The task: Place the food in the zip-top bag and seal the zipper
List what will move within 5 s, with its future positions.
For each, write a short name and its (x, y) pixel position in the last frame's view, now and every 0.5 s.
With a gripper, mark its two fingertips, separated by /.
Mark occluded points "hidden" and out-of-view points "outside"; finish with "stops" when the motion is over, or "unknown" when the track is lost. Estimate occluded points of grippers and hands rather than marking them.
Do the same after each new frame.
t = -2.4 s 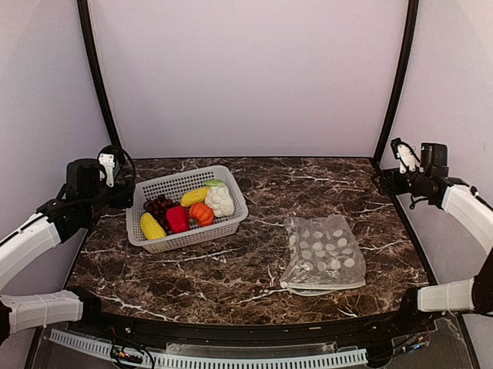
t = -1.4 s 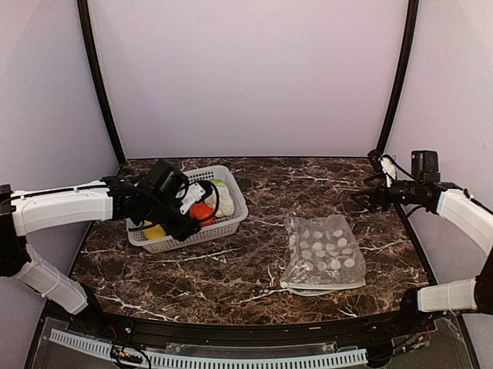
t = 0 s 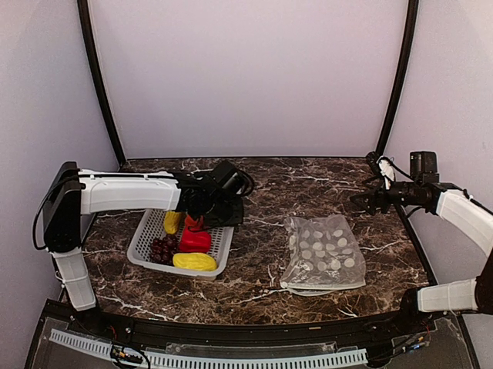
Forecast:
white plastic basket: (184, 226) (192, 225) stops
clear dotted zip-top bag: (323, 256) (323, 256) (323, 256) (317, 245) (312, 234) (308, 212) (304, 189) (314, 172) (308, 185) (302, 195) (298, 199)
small orange pumpkin: (194, 221) (202, 219) stops
large yellow squash: (194, 261) (203, 260) stops
robot's left gripper: (234, 221)/(238, 220) (242, 208)/(262, 208) (262, 210)/(281, 213) (255, 210)/(275, 212) (247, 211)/(267, 212) (239, 213)/(258, 214) (215, 199)/(238, 201) (196, 199)/(221, 207) (176, 208)/(209, 220) (178, 207)/(209, 214) (190, 181)/(213, 198)
robot's right gripper: (351, 199)/(363, 184) (348, 219)/(353, 198) (337, 294)/(331, 266) (335, 299)/(330, 268) (328, 256)/(332, 232) (327, 214)/(328, 210) (324, 172)/(324, 171) (339, 152)/(339, 151) (319, 168)/(320, 167) (304, 202)/(304, 202) (302, 208)/(303, 207)

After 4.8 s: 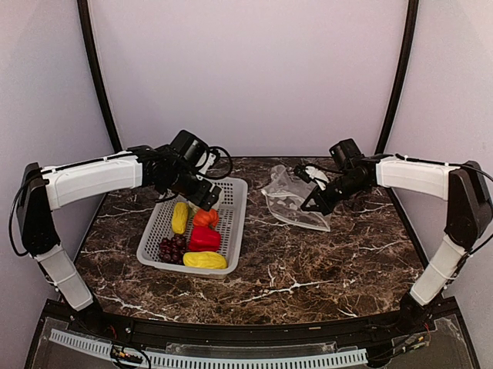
clear dotted zip-top bag: (299, 198) (298, 199) (298, 199) (297, 200) (300, 198) (308, 188) (313, 180) (310, 182) (317, 187) (332, 193) (328, 185)
white cauliflower: (206, 195) (206, 196) (207, 197) (209, 198) (206, 189) (230, 176) (262, 175) (283, 181) (295, 182) (298, 179) (308, 186)
robot's left gripper: (191, 185)/(217, 201) (196, 178)/(210, 193) (198, 183)/(209, 198) (203, 185)/(214, 202) (204, 189)/(210, 197) (206, 142)/(215, 150) (243, 187)/(252, 188) (278, 181)/(284, 178) (276, 182)/(283, 178) (287, 182)/(294, 178) (301, 194)/(307, 192)
robot's right gripper: (303, 208)/(303, 208) (302, 208)/(302, 207) (302, 209)/(302, 208) (302, 210)/(302, 210) (303, 210)/(303, 210) (314, 190)/(314, 190) (316, 176)/(316, 176) (309, 181)/(310, 181) (312, 175)/(312, 175) (310, 187)/(310, 187) (316, 170)/(316, 170)

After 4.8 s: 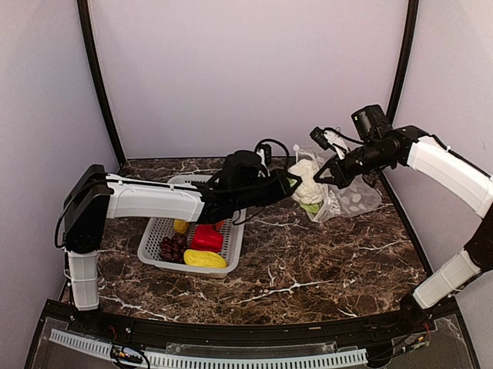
clear dotted zip-top bag: (334, 189) (316, 178) (307, 174) (316, 182) (321, 184) (319, 187) (321, 186) (325, 187) (320, 201) stops
white cauliflower: (307, 184) (308, 190) (302, 185) (297, 166) (309, 169) (311, 190) (316, 199) (320, 191) (312, 196) stops
robot's left gripper: (295, 185)/(301, 182) (301, 195)/(306, 192) (288, 186)/(293, 182) (289, 173)/(291, 168) (295, 179)/(303, 167) (304, 183)/(318, 167) (252, 157)/(273, 151) (188, 196)/(215, 199) (173, 218)/(202, 226) (197, 204)/(224, 217) (204, 200)/(223, 218)
robot's right gripper: (316, 179)/(316, 178) (304, 179)/(305, 178) (303, 182)/(303, 182) (302, 182)/(303, 182) (306, 178)/(307, 177) (315, 174)/(315, 174) (334, 136)/(334, 135) (325, 176)/(326, 175) (319, 192)/(319, 192) stops

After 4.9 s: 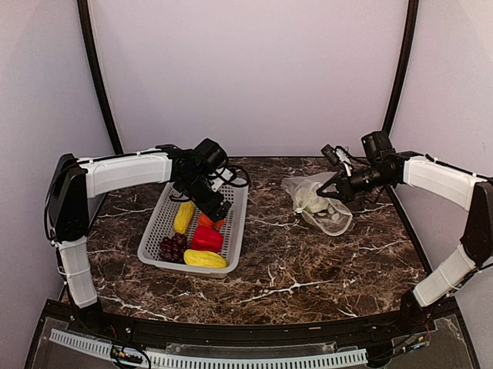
clear dotted zip-top bag: (318, 202) (318, 202) (317, 201) (312, 201) (305, 204) (303, 206) (301, 205) (303, 202) (305, 206) (322, 189) (323, 190)
white cauliflower: (311, 198) (311, 198) (311, 200) (310, 207) (303, 214) (302, 216) (293, 218) (296, 218) (297, 220) (313, 200) (319, 198)
small orange pumpkin: (210, 219) (209, 216) (214, 195) (239, 180) (280, 205) (288, 211) (292, 199) (299, 204) (299, 211) (325, 198) (325, 206)
robot's left gripper: (203, 198)/(224, 217) (205, 212)/(216, 224) (205, 196)/(215, 206) (237, 176)/(250, 181) (278, 209)/(286, 212) (282, 209)/(293, 207) (285, 198)/(298, 192) (291, 202)/(308, 193) (289, 193)/(309, 183) (282, 165)/(306, 161) (222, 183)/(250, 188)
robot's right gripper: (318, 193)/(318, 193) (318, 193)/(318, 193) (318, 192)/(319, 192) (310, 183)/(310, 183) (296, 180)/(296, 180) (294, 181)/(294, 181) (291, 182)/(291, 182) (292, 179)/(292, 178) (306, 170)/(306, 170) (333, 139)/(334, 139) (319, 171)/(319, 171)

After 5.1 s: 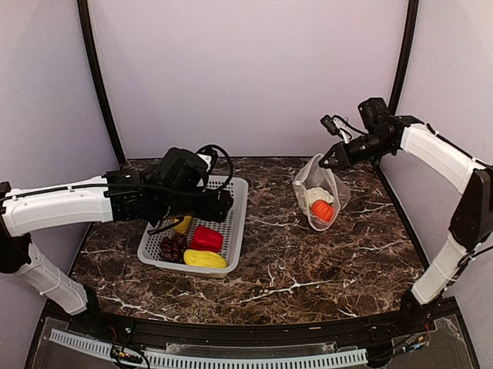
clear dotted zip-top bag: (321, 193) (318, 201) (317, 207) (317, 209) (317, 209) (318, 208) (314, 204) (309, 205) (306, 206) (307, 204) (314, 205)
white cauliflower: (319, 200) (313, 204) (312, 205) (313, 205) (313, 205) (313, 205) (308, 212) (298, 220) (293, 219) (297, 218) (310, 220)
small orange pumpkin: (322, 211) (321, 218) (321, 222) (321, 223) (321, 223) (321, 222) (316, 224) (312, 227) (309, 226) (304, 226) (304, 225)
large yellow squash: (205, 259) (205, 259) (205, 259) (208, 258) (214, 254) (213, 245) (217, 212) (268, 193) (306, 195) (304, 199) (314, 202)
red bell pepper: (206, 239) (206, 239) (207, 239) (209, 238) (213, 235) stops
bunch of purple grapes: (173, 249) (173, 249) (173, 249) (176, 250) (183, 252) (189, 252) stops
robot's left gripper: (202, 194)/(232, 201) (168, 218)/(198, 225) (170, 246)/(195, 252) (181, 256)/(200, 256) (198, 251)/(210, 251) (198, 245)/(209, 244) (187, 200)/(197, 200) (251, 190)/(259, 192) (295, 194)/(307, 196) (292, 192)/(305, 194) (297, 195)/(316, 199)
robot's right gripper: (320, 165)/(320, 165) (317, 176)/(317, 176) (317, 186)/(317, 186) (318, 187)/(318, 187) (318, 187)/(318, 187) (318, 188)/(319, 188) (321, 172)/(322, 172) (314, 169)/(314, 169) stops

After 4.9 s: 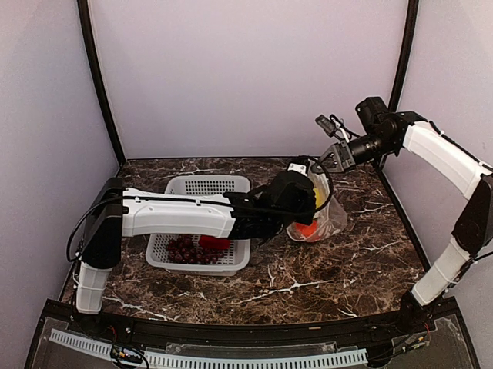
clear dotted zip-top bag: (314, 206) (313, 204) (320, 189) (318, 198) (317, 204) (317, 204) (317, 204) (314, 203) (305, 205) (307, 201) (307, 209)
white cauliflower: (310, 220) (310, 220) (310, 212) (310, 207) (310, 204) (310, 204) (310, 204) (307, 209) (292, 220) (299, 220) (305, 230)
small orange pumpkin: (305, 226) (303, 223) (321, 212) (319, 218) (317, 221) (317, 222) (317, 222) (316, 223) (309, 230) (302, 224) (297, 224)
large yellow squash: (310, 199) (323, 209) (323, 198) (327, 195) (330, 196) (330, 197) (330, 197) (328, 199) (315, 211) (323, 212) (321, 223)
red bell pepper: (215, 237) (215, 237) (215, 237) (215, 237) (215, 237) (215, 238) (221, 237) (228, 202) (276, 193) (304, 193) (294, 208)
robot's left gripper: (299, 195)/(311, 198) (302, 193)/(326, 200) (282, 176)/(309, 188) (207, 206)/(240, 219) (187, 216)/(217, 219) (200, 233)/(227, 235) (209, 232)/(229, 232) (204, 196)/(224, 195) (262, 187)/(283, 196) (286, 184)/(311, 192) (280, 188)/(304, 193)
robot's right gripper: (312, 170)/(312, 170) (317, 167)/(317, 167) (329, 150)/(330, 150) (312, 179)/(313, 179) (312, 181)/(313, 181) (313, 181)/(313, 181) (313, 182)/(313, 182) (314, 180)/(314, 180) (313, 168)/(314, 168) stops

